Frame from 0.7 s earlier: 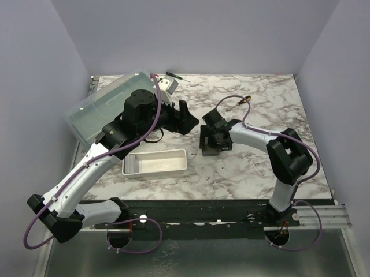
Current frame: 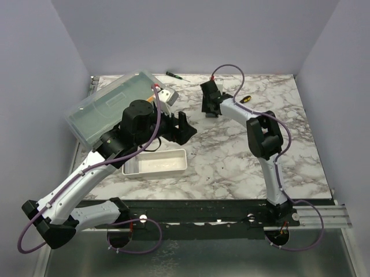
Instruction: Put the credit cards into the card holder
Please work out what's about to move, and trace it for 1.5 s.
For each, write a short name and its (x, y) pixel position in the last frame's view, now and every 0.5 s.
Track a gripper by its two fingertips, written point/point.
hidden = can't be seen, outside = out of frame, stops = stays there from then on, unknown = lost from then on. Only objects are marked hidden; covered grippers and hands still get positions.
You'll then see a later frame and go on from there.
grey card holder: (212, 109) (215, 95) (216, 92) (216, 92)
robot's left gripper: (181, 122)/(196, 130) (179, 122)/(195, 130) (162, 95)/(184, 102) (139, 78)/(164, 83)
robot's right gripper: (208, 110)/(218, 111) (207, 92)/(224, 91) (247, 75)/(271, 77) (284, 92)/(306, 88)

